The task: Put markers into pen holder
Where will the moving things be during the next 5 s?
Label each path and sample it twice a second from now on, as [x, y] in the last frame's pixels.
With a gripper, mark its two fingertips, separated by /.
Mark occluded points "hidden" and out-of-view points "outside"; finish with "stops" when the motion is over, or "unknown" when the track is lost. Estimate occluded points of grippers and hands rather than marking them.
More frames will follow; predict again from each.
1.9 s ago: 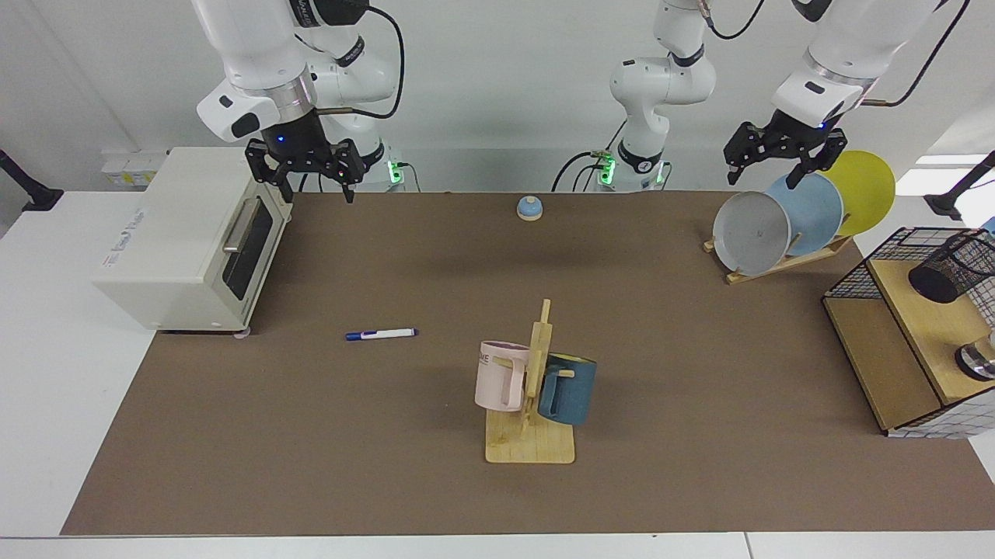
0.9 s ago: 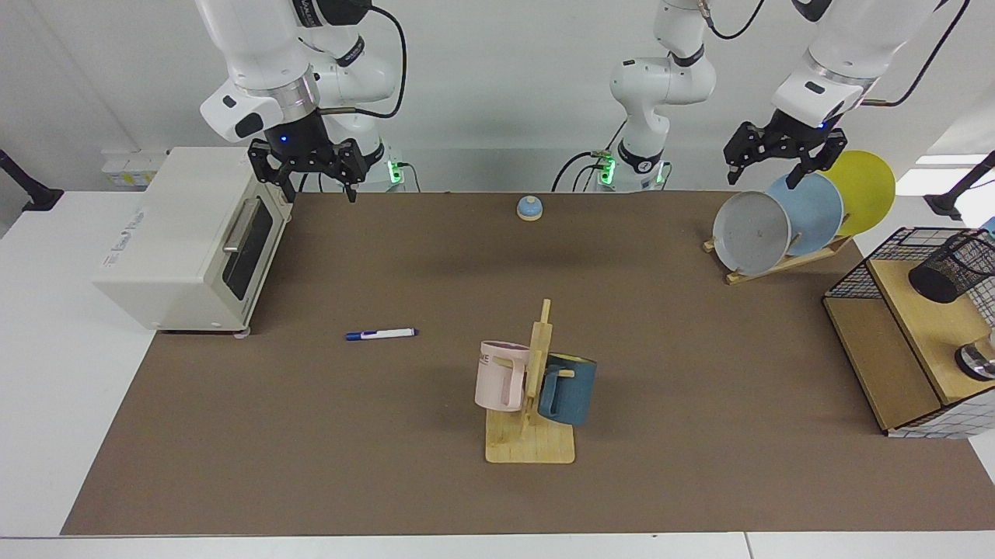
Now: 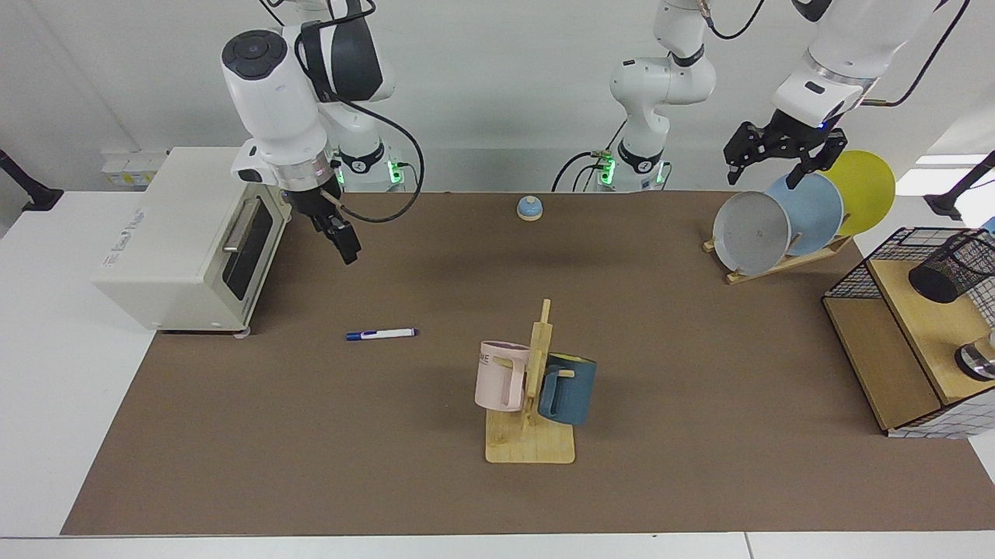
white marker with blue cap: [381, 334] [381, 334] [381, 334] [381, 334] [381, 334] [381, 334] [380, 334] [380, 333] [378, 313] [377, 249] [404, 192]
robot's right gripper: [322, 229]/[350, 258] [339, 265]/[341, 303] [352, 295]/[350, 332] [378, 311]/[377, 347] [378, 314]/[377, 348] [377, 320]/[376, 349] [374, 325]/[374, 347] [373, 334]/[373, 340] [374, 326]/[374, 332] [360, 251]/[360, 257] [409, 186]/[410, 192]

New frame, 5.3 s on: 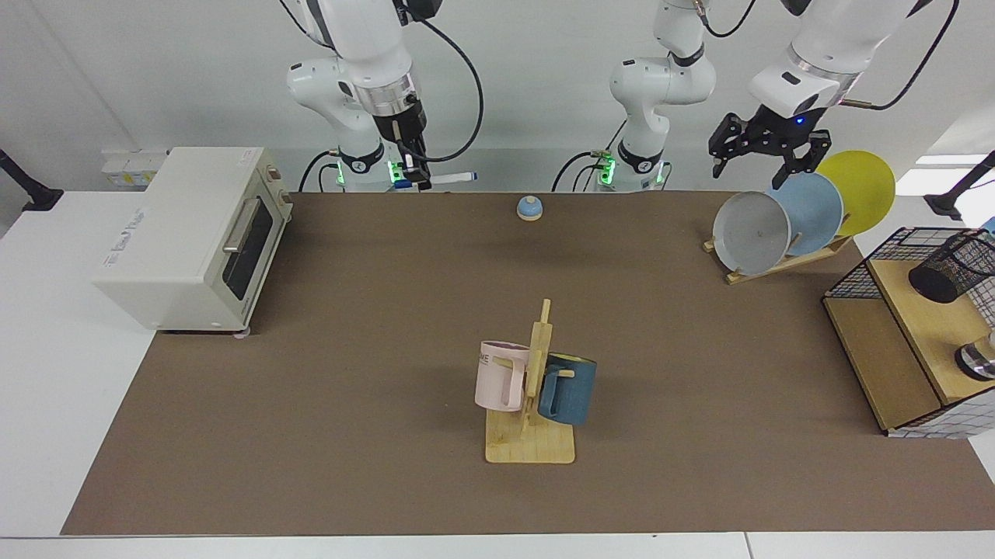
white marker with blue cap: [435, 180] [501, 191] [530, 203] [530, 203] [530, 202] [530, 202] [530, 202] [526, 208] [522, 215] [530, 223] [557, 239]
robot's left gripper: [702, 171]/[756, 188] [673, 164]/[709, 199] [608, 164]/[625, 200] [567, 177]/[577, 210] [551, 185]/[560, 215] [535, 196]/[545, 224] [535, 200]/[543, 223] [537, 202]/[545, 224] [537, 211]/[540, 220] [538, 215]/[540, 221] [571, 232]/[574, 238]
robot's right gripper: [448, 179]/[448, 184] [492, 194]/[493, 199] [519, 207]/[520, 212] [520, 206]/[522, 211] [520, 206]/[522, 211] [520, 206]/[522, 211] [519, 208]/[521, 212] [517, 210]/[519, 215] [515, 220]/[517, 225] [513, 221]/[516, 227] [428, 228]/[453, 251]

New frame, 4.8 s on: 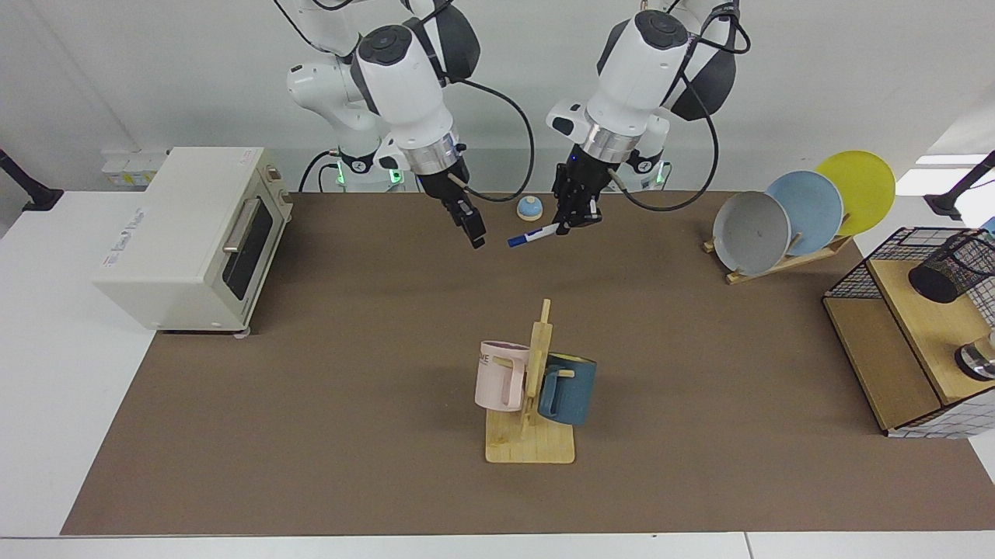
white marker with blue cap: [543, 233] [584, 251] [654, 273] [735, 245] [853, 234] [939, 229] [983, 227] hidden hidden hidden hidden
robot's left gripper: [558, 226]/[561, 232] [596, 242]/[601, 249] [666, 260]/[672, 266] [746, 227]/[754, 232] [874, 210]/[885, 214] [968, 199]/[978, 204] outside outside outside outside outside
robot's right gripper: [463, 225]/[478, 244] [384, 236]/[420, 254] [319, 239]/[367, 246] [296, 225]/[347, 227] [281, 221]/[335, 224] [280, 220]/[332, 225] [282, 218]/[333, 226] [284, 218]/[336, 225] [295, 217]/[346, 223] stops

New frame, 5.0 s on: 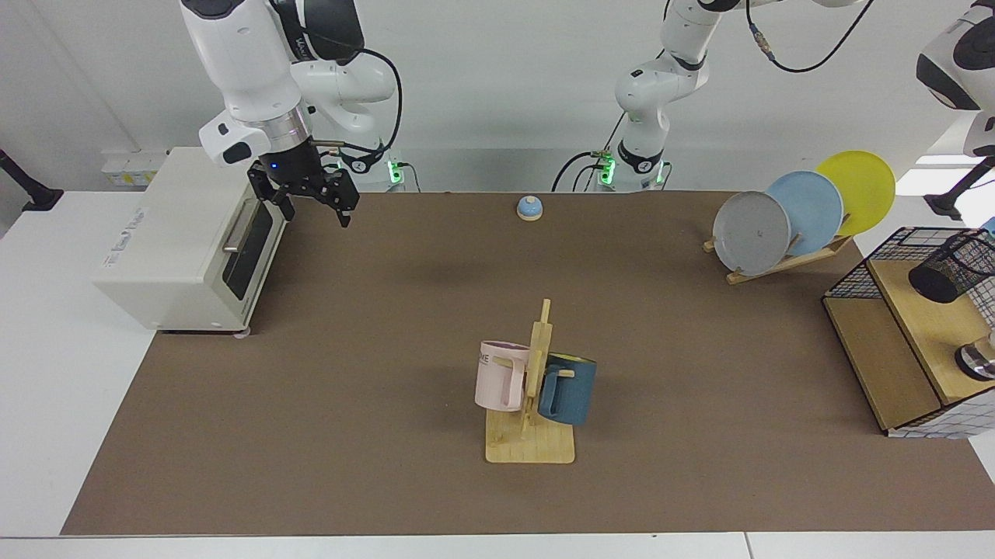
white marker with blue cap: hidden hidden [992, 267] [990, 269] [992, 266] [992, 246] [985, 236] [974, 243] [961, 254] [952, 262] [952, 262]
robot's left gripper: outside outside outside outside outside outside outside outside [979, 231]/[985, 238] [970, 235]/[975, 242] [970, 235]/[975, 242]

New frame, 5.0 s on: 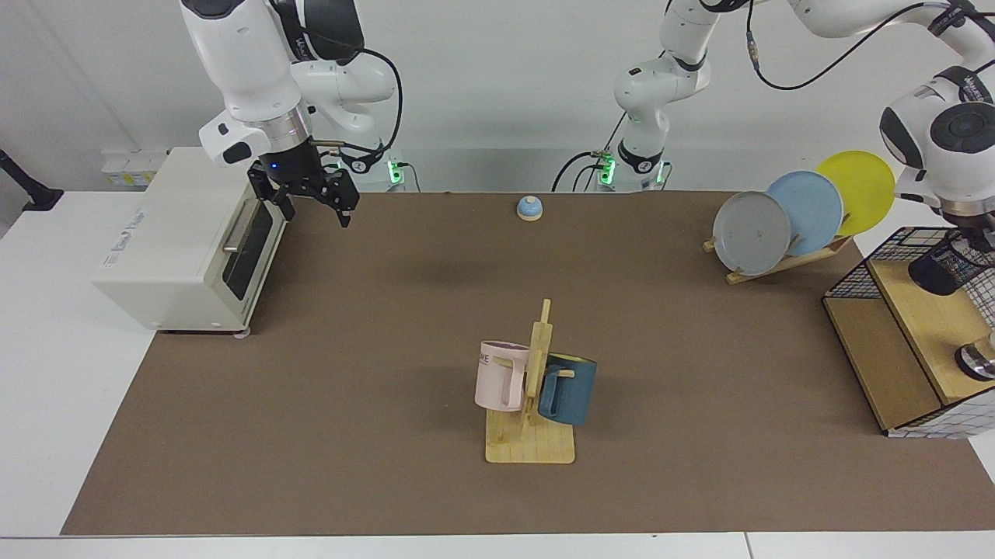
robot's left gripper: [970, 236]/[975, 242] [979, 230]/[990, 246] outside [993, 188]/outside [898, 178]/[951, 205] [799, 182]/[858, 203] [745, 189]/[803, 199] stops

